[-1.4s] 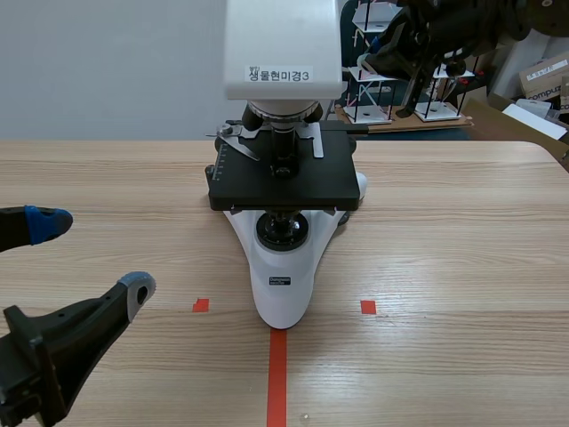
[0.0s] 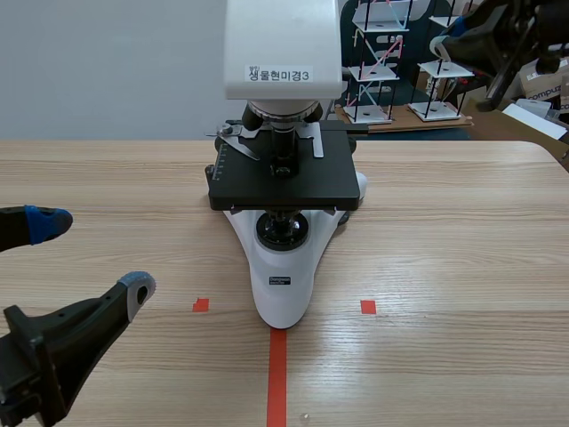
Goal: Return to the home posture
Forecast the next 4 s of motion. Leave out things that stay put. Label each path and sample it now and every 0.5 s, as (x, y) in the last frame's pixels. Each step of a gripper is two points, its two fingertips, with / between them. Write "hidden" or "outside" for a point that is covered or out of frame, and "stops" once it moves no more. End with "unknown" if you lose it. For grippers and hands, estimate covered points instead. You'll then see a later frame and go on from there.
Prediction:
robot's right gripper: (446, 36)/(449, 32) (539, 3)/outside (485, 129)/outside (474, 242)/(563, 179) (477, 299)/(561, 232) stops

